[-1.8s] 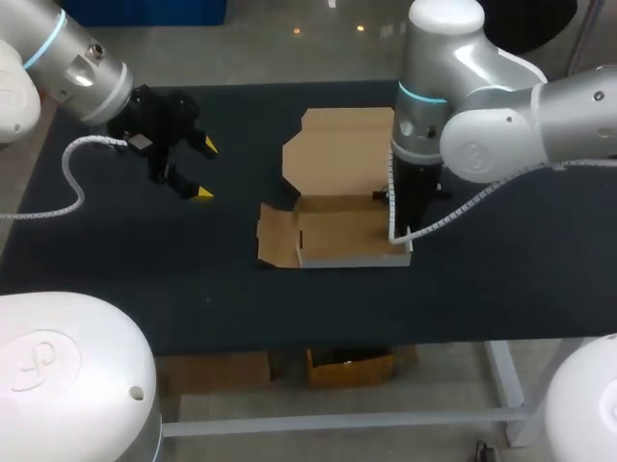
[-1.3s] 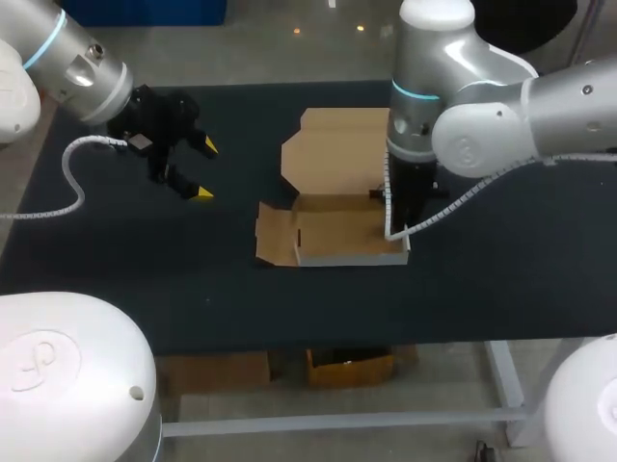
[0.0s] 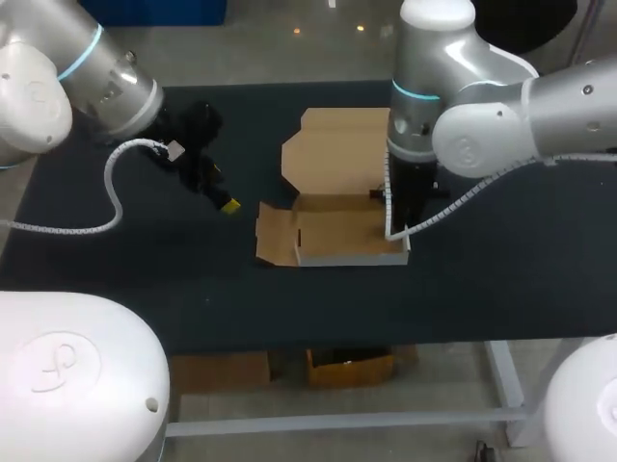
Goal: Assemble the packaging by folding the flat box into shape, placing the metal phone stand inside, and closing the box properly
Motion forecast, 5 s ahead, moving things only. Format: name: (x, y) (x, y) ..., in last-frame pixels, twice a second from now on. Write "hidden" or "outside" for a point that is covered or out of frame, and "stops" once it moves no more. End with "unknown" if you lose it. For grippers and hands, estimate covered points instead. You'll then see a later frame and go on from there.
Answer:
robot's left gripper: (225, 189) (236, 201) (237, 200) (250, 214) (253, 218) (258, 225) (266, 228) (276, 222) (295, 215) (290, 217) (258, 218)

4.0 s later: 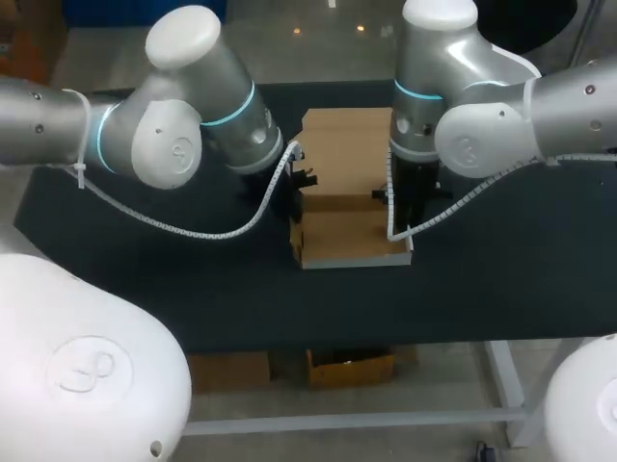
robot's left gripper: (295, 215) (290, 217) (258, 218) (242, 222) (253, 232) (272, 228) (290, 223) (296, 222) (303, 221) (306, 223) (306, 227)

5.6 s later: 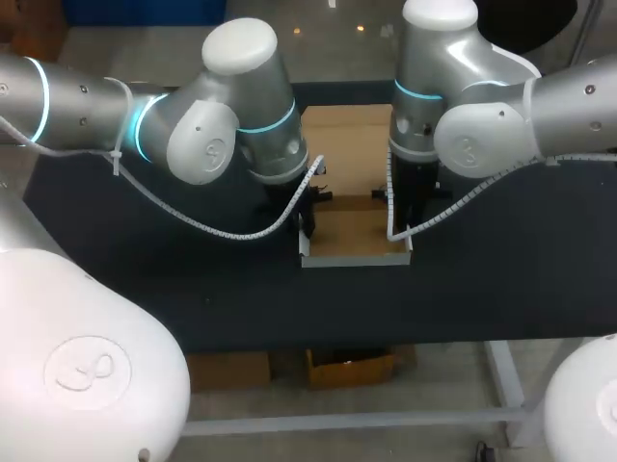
robot's right gripper: (410, 230) (410, 230) (410, 230) (410, 230) (408, 228) (406, 226) (403, 216) (419, 214) (420, 216) (432, 212) (472, 220)

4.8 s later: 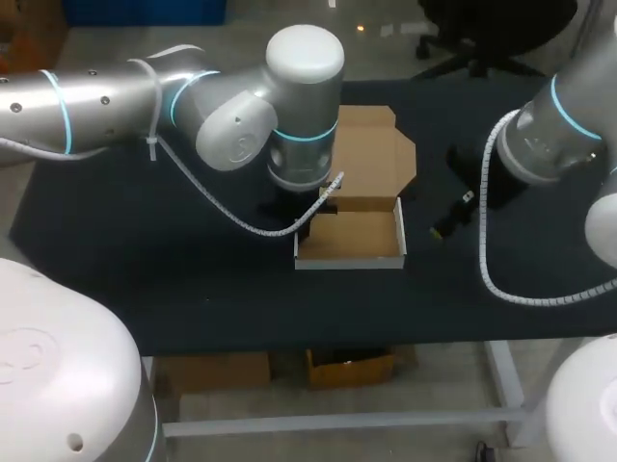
robot's left gripper: (294, 234) (293, 235) (292, 235) (291, 235) (291, 234) (288, 234) (289, 233) (291, 232) (286, 231) (289, 229) (286, 220)
robot's right gripper: (457, 215) (497, 231) (505, 245) (532, 249) (555, 245) (558, 243) (556, 240) stops

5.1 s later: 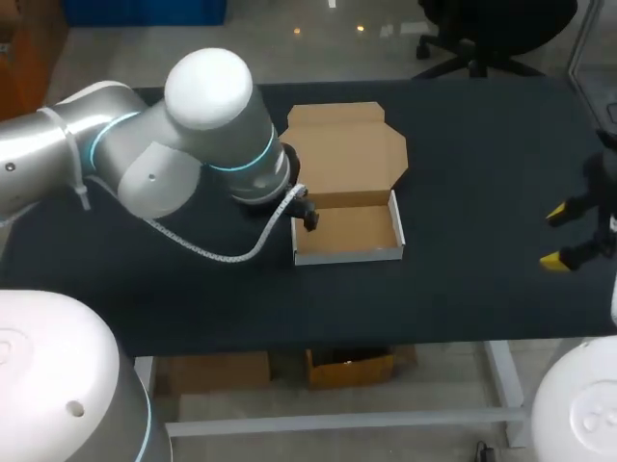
robot's left gripper: (284, 219) (261, 216) (228, 217) (208, 222) (191, 221) (182, 223) (185, 217) (181, 211) (175, 215) (167, 221) (158, 220)
robot's right gripper: (554, 237) (564, 230) (575, 228) (583, 230) (602, 230) (608, 230) (607, 221) outside stops

